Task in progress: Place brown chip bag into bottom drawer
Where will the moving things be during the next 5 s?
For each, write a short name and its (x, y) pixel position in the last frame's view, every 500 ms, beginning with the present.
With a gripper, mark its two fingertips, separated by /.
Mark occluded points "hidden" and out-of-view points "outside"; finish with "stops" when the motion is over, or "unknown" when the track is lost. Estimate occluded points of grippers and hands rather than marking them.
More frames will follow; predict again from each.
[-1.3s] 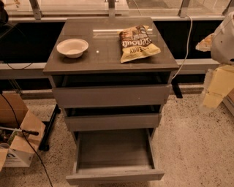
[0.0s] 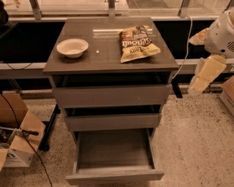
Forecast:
brown chip bag: (137, 43) (137, 43) (137, 43) (137, 43) (137, 43) (137, 43) (137, 43) (137, 42) (136, 38) (138, 38) (143, 35)
robot gripper: (193, 93)/(190, 41) (177, 93)/(183, 46) (161, 82)/(176, 42) (149, 67)/(168, 35) (145, 57)/(163, 31) (141, 50)/(157, 29) (137, 50)/(150, 31) (137, 50)/(147, 36) (140, 47)/(143, 42) (144, 40)/(148, 35) (151, 33)/(155, 27)

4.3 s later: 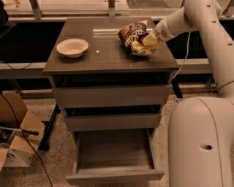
brown chip bag: (137, 38) (141, 36) (144, 39) (147, 60) (146, 84) (142, 96) (136, 113) (136, 123) (136, 133) (135, 139) (134, 142)
robot gripper: (142, 42)/(145, 38) (149, 35)/(152, 30) (155, 35)/(158, 28) (159, 55)/(163, 48) (157, 80)/(160, 72) (152, 91)/(155, 84) (145, 110)/(148, 104) (144, 120)/(146, 115) (142, 131)/(145, 126) (140, 137)/(142, 133) (137, 140)/(140, 136)

